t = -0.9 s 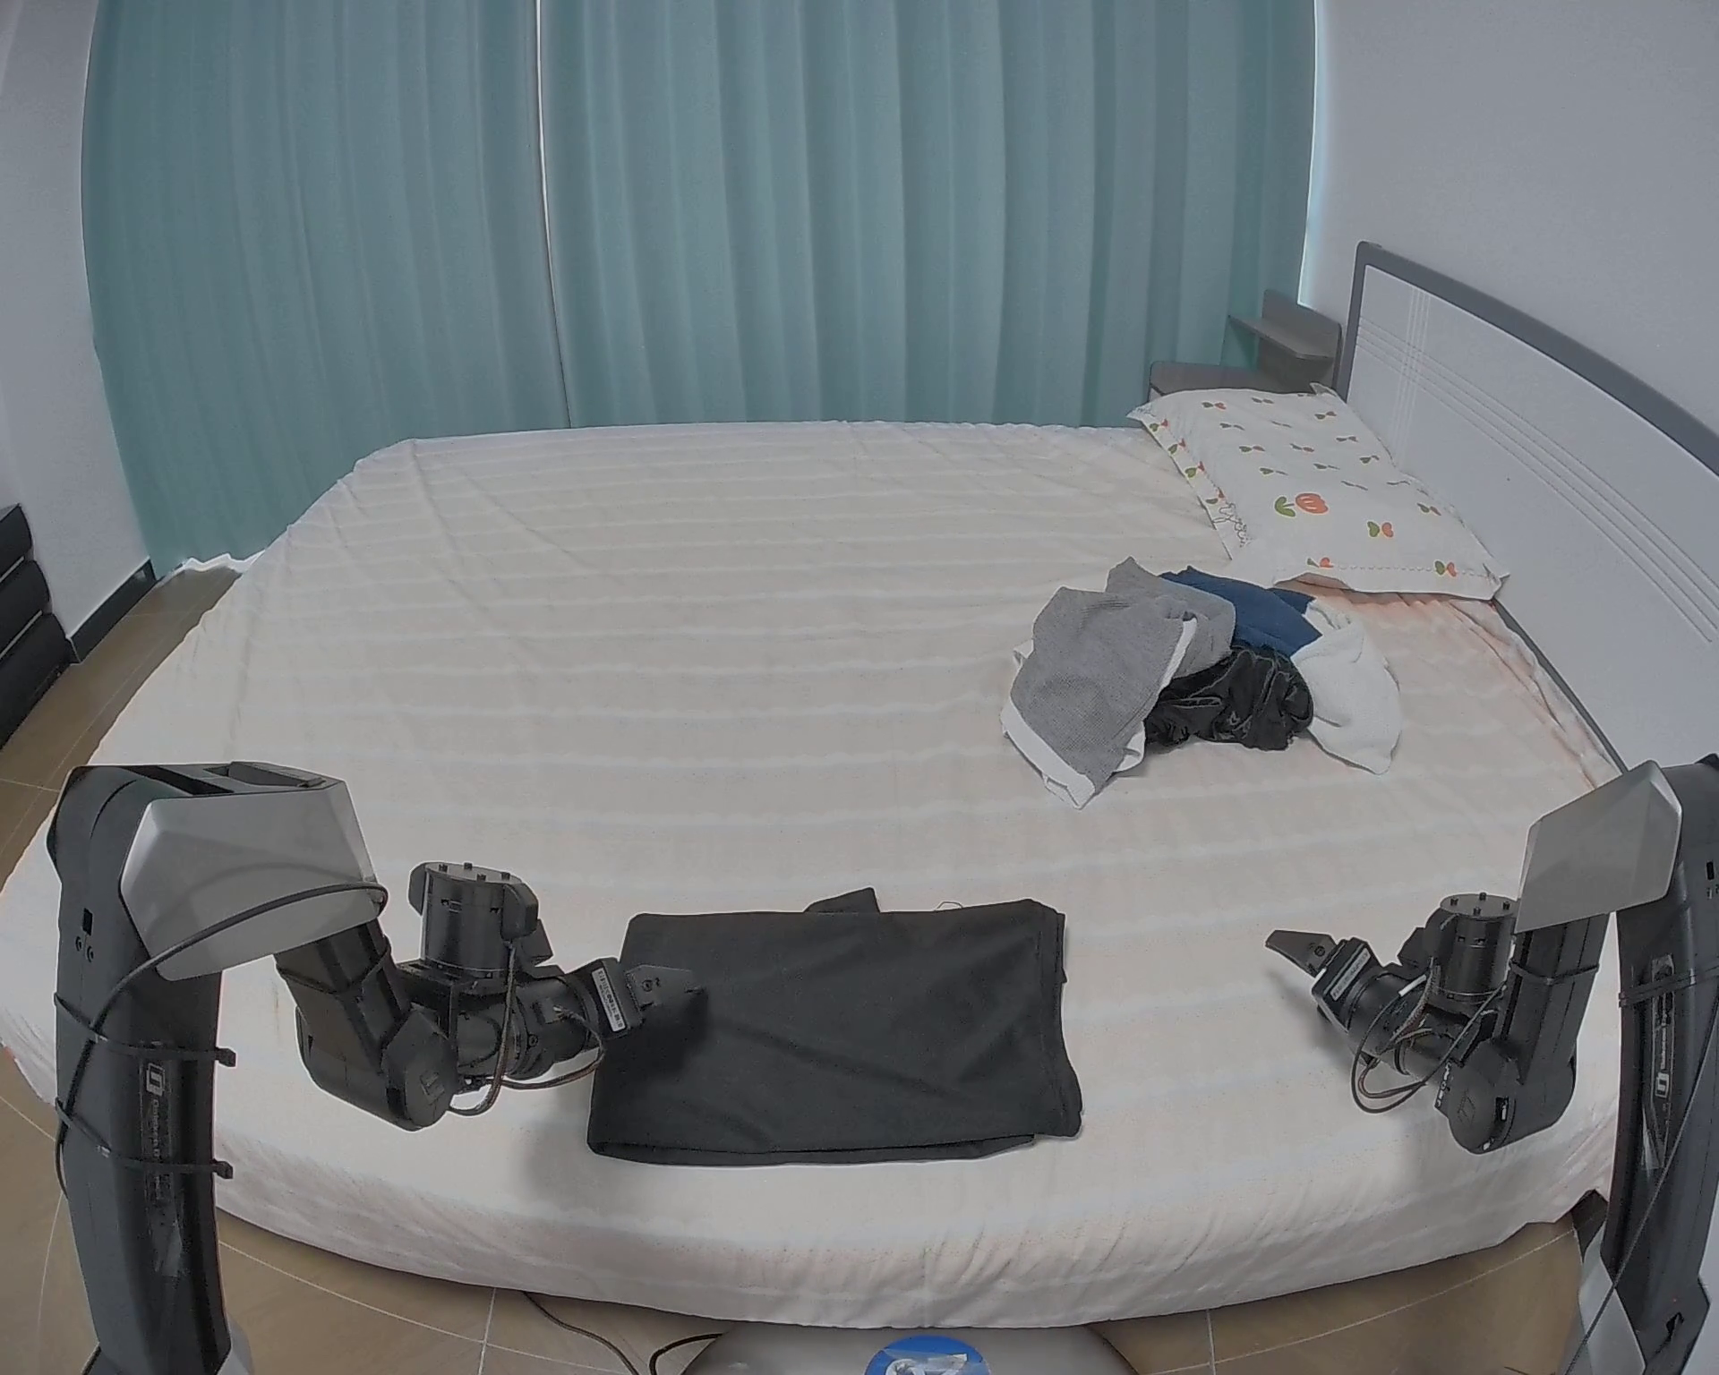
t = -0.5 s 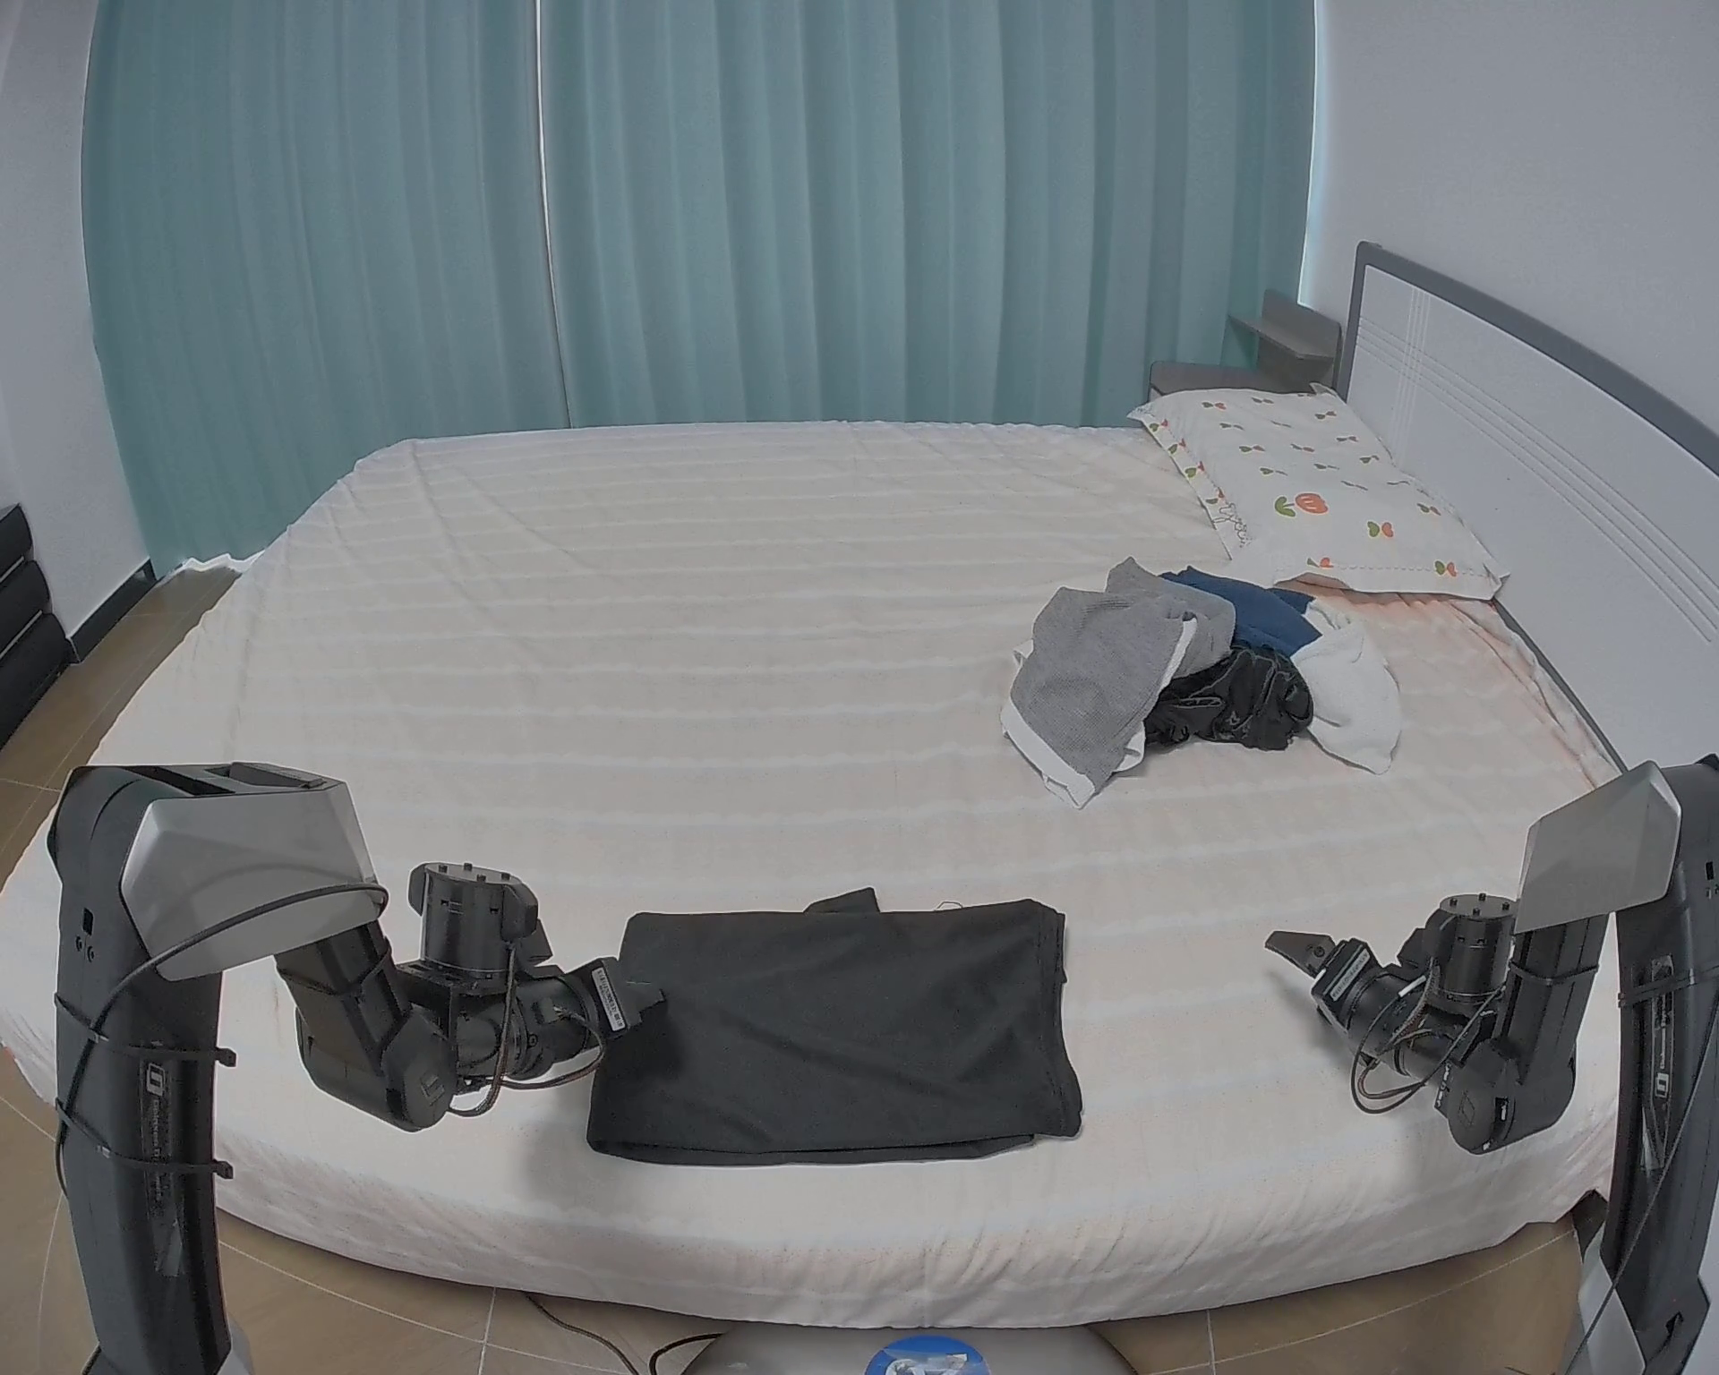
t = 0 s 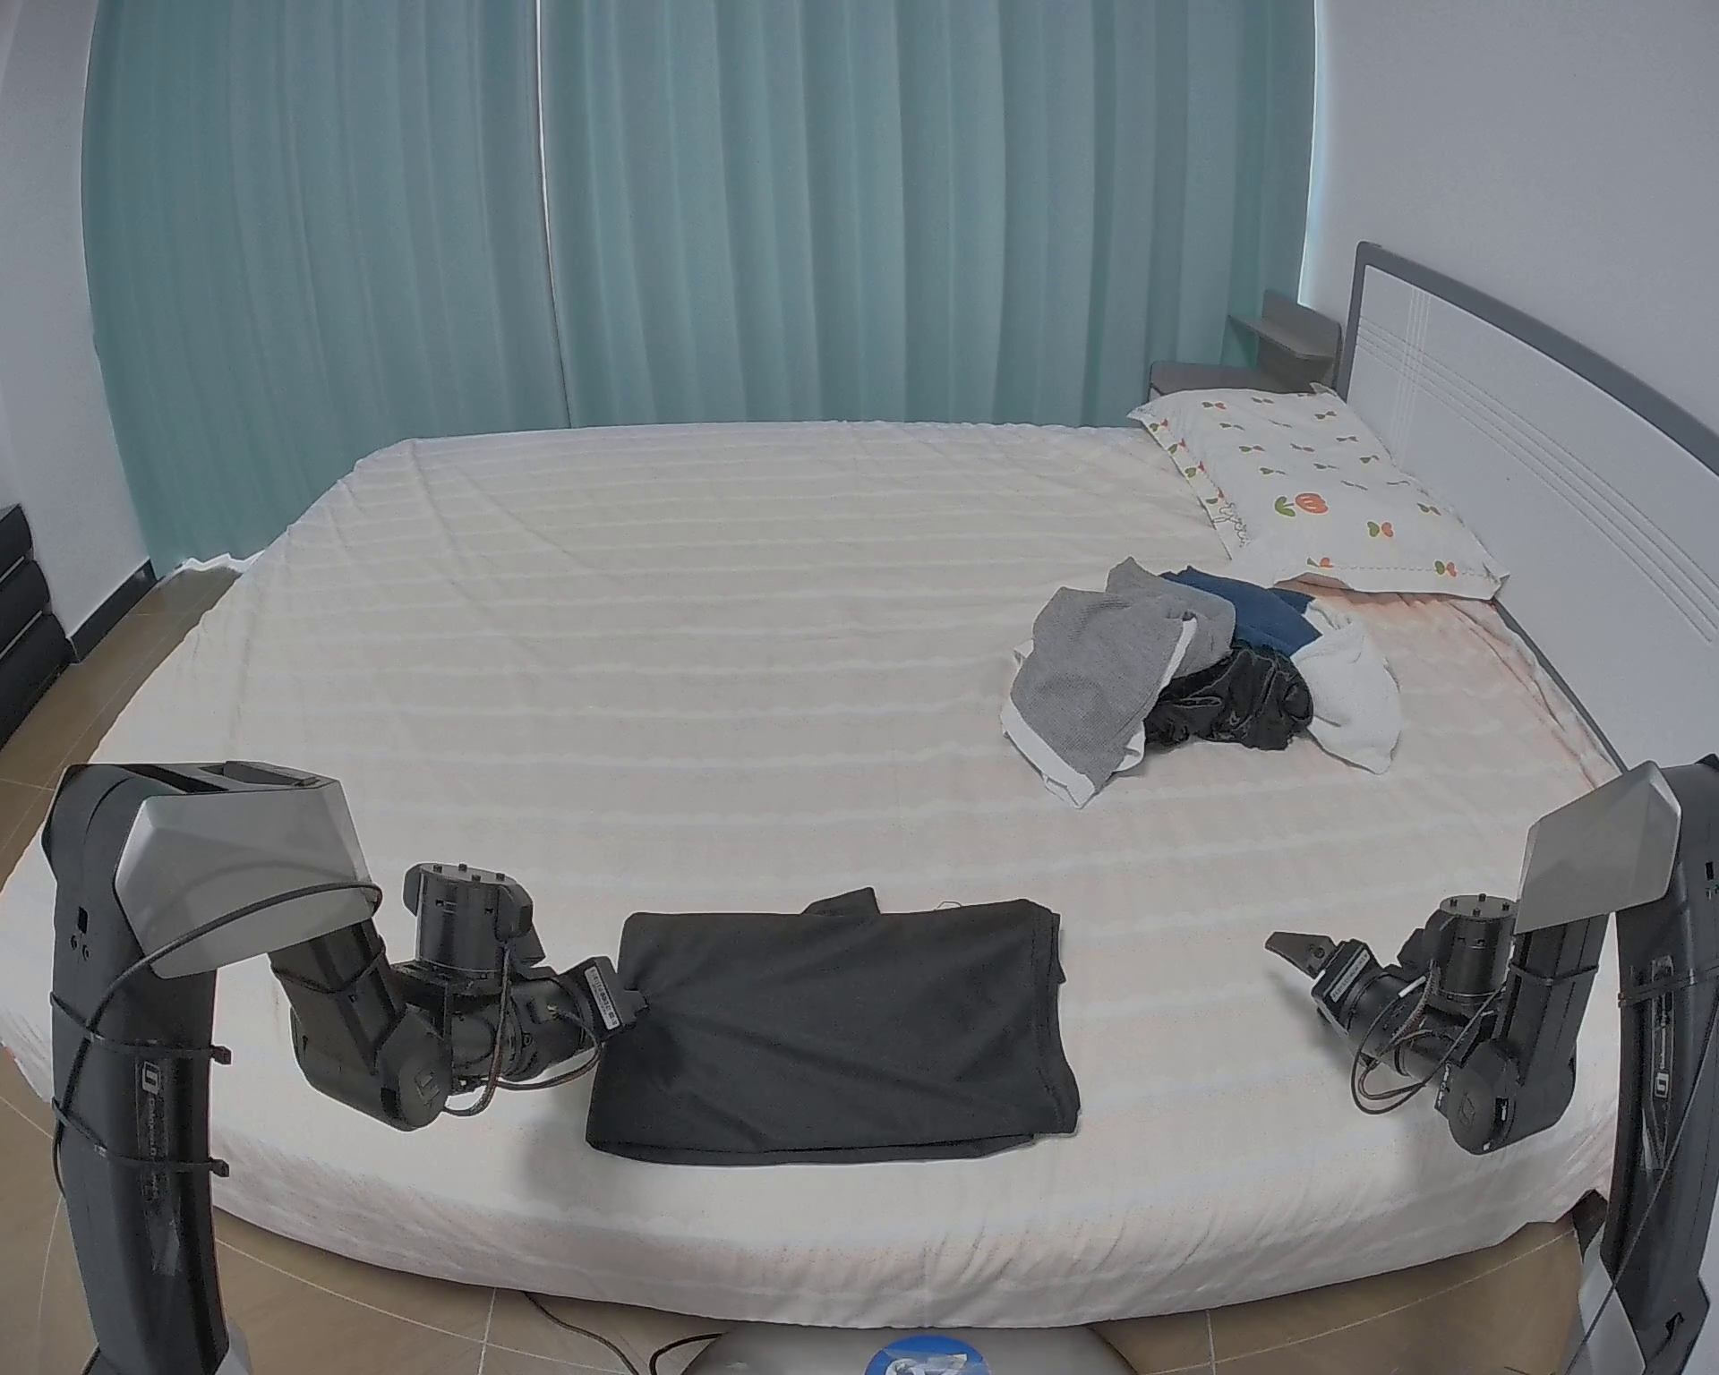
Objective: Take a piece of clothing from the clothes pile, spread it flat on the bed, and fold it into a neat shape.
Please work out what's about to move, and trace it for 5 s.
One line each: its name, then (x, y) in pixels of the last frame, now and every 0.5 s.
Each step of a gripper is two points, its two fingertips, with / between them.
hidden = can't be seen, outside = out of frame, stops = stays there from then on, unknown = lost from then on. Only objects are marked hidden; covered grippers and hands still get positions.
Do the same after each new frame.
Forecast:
robot's left gripper: (634, 1002)/(640, 998) (634, 991)/(640, 988) (630, 992)/(636, 988) (628, 994)/(634, 990) (628, 995)/(633, 991) (627, 997)/(633, 993) (626, 1005)/(632, 1002) (585, 1037)/(675, 990) (548, 983)/(635, 930) (412, 889)/(507, 836) (257, 820)/(362, 781)
robot's right gripper: (1276, 934)/(1324, 1000) (1277, 934)/(1324, 1000) (1276, 935)/(1324, 1001) (1276, 935)/(1324, 1001) (1273, 937)/(1321, 1003) (1272, 940)/(1321, 1004) (1272, 940)/(1321, 1004) (1272, 939)/(1321, 1003) (1295, 914)/(1348, 978) (1328, 852)/(1396, 905) (1476, 788)/(1544, 829)

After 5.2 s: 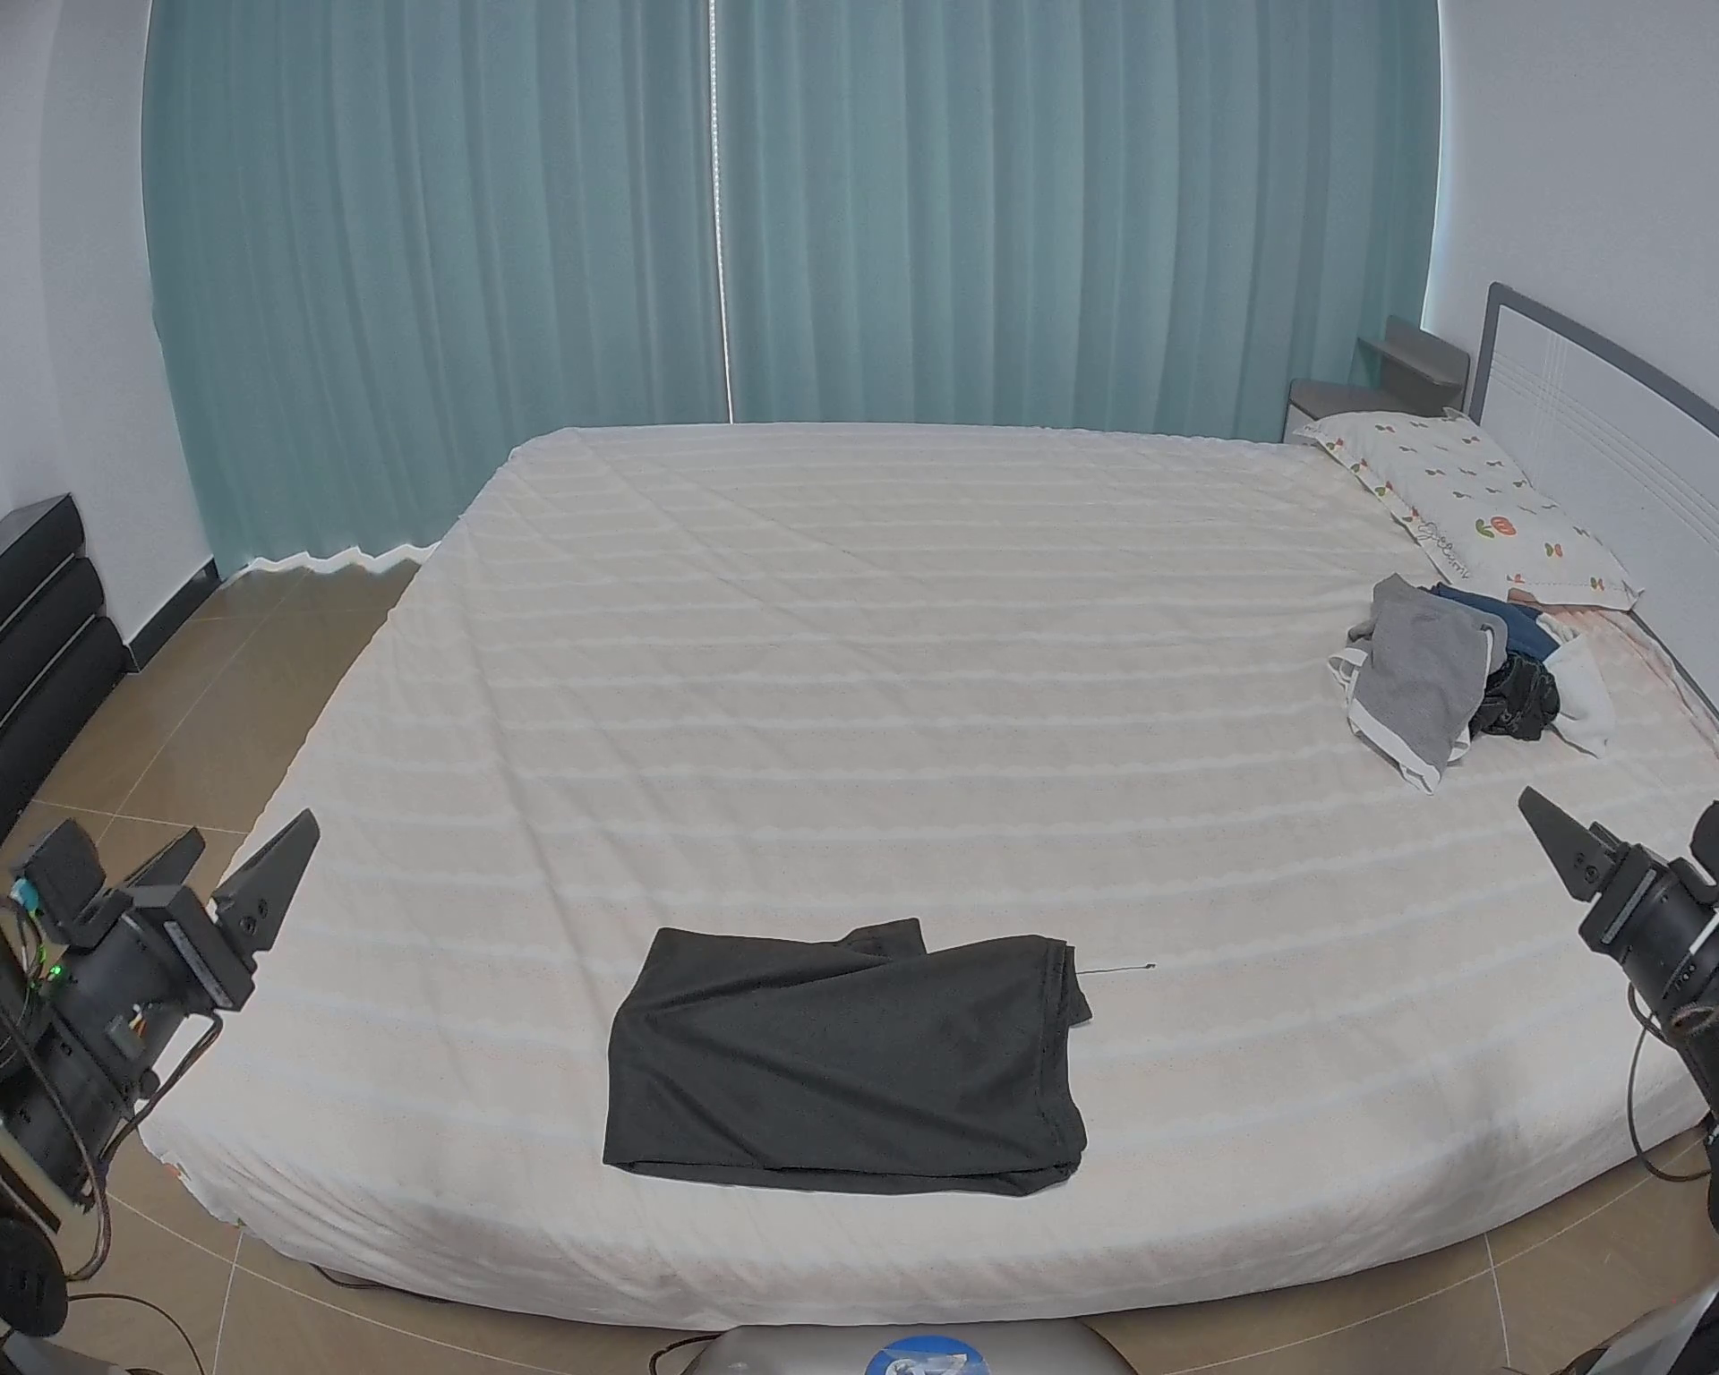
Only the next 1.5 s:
robot's left gripper: (195, 836)/(305, 819) (134, 995)/(248, 1023) (76, 1126)/(196, 1184) (96, 1151)/(223, 1228)
robot's right gripper: (1535, 790)/(1598, 828) (1568, 1021)/(1635, 1008) (1598, 1160)/(1683, 1109) (1610, 1159)/(1703, 1096)

